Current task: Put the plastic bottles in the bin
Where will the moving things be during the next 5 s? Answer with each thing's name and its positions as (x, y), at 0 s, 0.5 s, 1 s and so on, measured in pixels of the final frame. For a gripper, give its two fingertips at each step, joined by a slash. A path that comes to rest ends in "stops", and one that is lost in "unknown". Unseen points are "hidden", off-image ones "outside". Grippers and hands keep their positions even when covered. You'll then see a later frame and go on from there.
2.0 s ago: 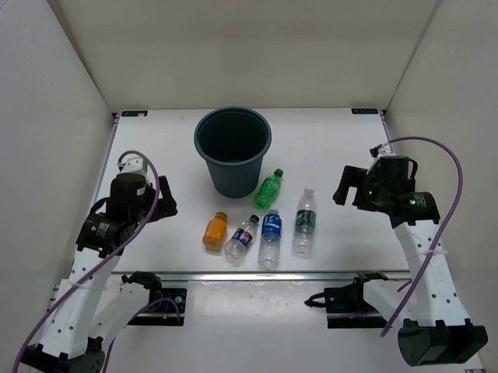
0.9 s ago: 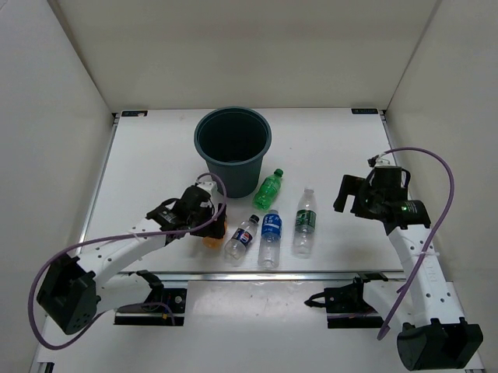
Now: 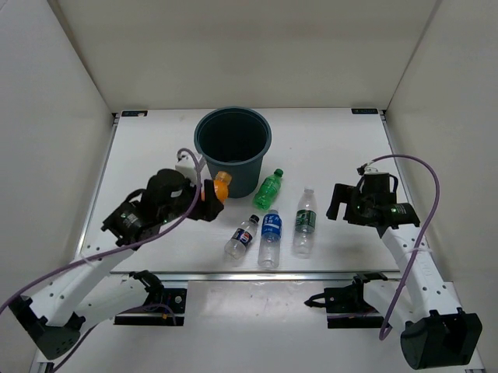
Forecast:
orange juice bottle: (216, 189) (232, 143) (240, 155) (240, 162) stops
clear bottle with green label: (305, 222) (305, 222) (305, 222) (309, 220) (298, 128) (248, 109) (231, 143) (227, 148) stops
Pepsi bottle with black cap: (241, 238) (241, 238) (241, 238) (241, 238) (241, 238) (241, 238) (242, 236) (244, 234) (243, 232) (244, 168) (223, 141)
robot's left gripper: (204, 201)/(223, 205) (231, 133)/(251, 136) (215, 134)/(242, 137) (153, 176)/(183, 172) (153, 221)/(179, 213) (171, 217)/(196, 213) (204, 223)/(227, 228) (231, 236)/(250, 247) (231, 238)/(245, 246) (233, 177)/(248, 188) (212, 135)/(231, 136)
robot's right gripper: (328, 213)/(357, 218) (314, 214)/(341, 216) (301, 218)/(328, 218) (302, 219)/(315, 219) (300, 144)/(315, 143) (221, 112)/(235, 108) (226, 114)/(254, 105) (331, 169)/(362, 174) (337, 197)/(367, 204) (330, 202)/(358, 209) (288, 202)/(314, 202)

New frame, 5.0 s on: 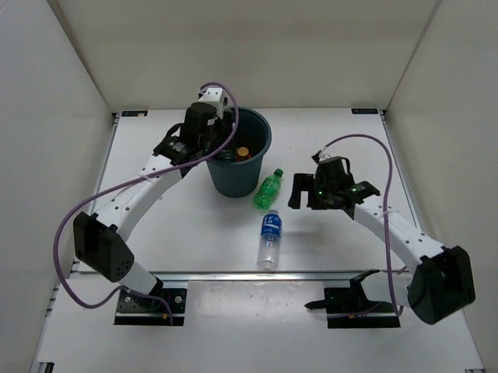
Pepsi bottle with black cap: (223, 140) (224, 157) (223, 156) (223, 156) (223, 156) (223, 156) hidden hidden hidden hidden hidden
green soda bottle: (268, 190) (268, 190) (270, 190) (278, 185) (278, 126) (222, 119) hidden hidden hidden hidden hidden
clear bottle with blue label: (270, 239) (270, 239) (269, 239) (265, 236) (263, 234) (264, 232) (264, 231) (265, 232) (267, 205) (268, 145) (235, 113)
robot's left gripper: (214, 134)/(232, 136) (190, 142)/(219, 143) (164, 214)/(191, 211) (164, 222)/(190, 217) (182, 221)/(206, 220) (199, 215)/(221, 220) (234, 203)/(248, 221) (257, 219)/(266, 238) (255, 231)/(264, 247) (262, 161)/(277, 177) (219, 122)/(239, 125)
robot's right gripper: (290, 203)/(317, 203) (275, 184)/(301, 187) (263, 182)/(288, 188) (267, 184)/(281, 188) (294, 120)/(310, 124) (211, 117)/(231, 112) (265, 122)/(292, 118) (335, 137)/(360, 143) (331, 149)/(356, 156) (341, 152)/(367, 160) (350, 176)/(378, 188)

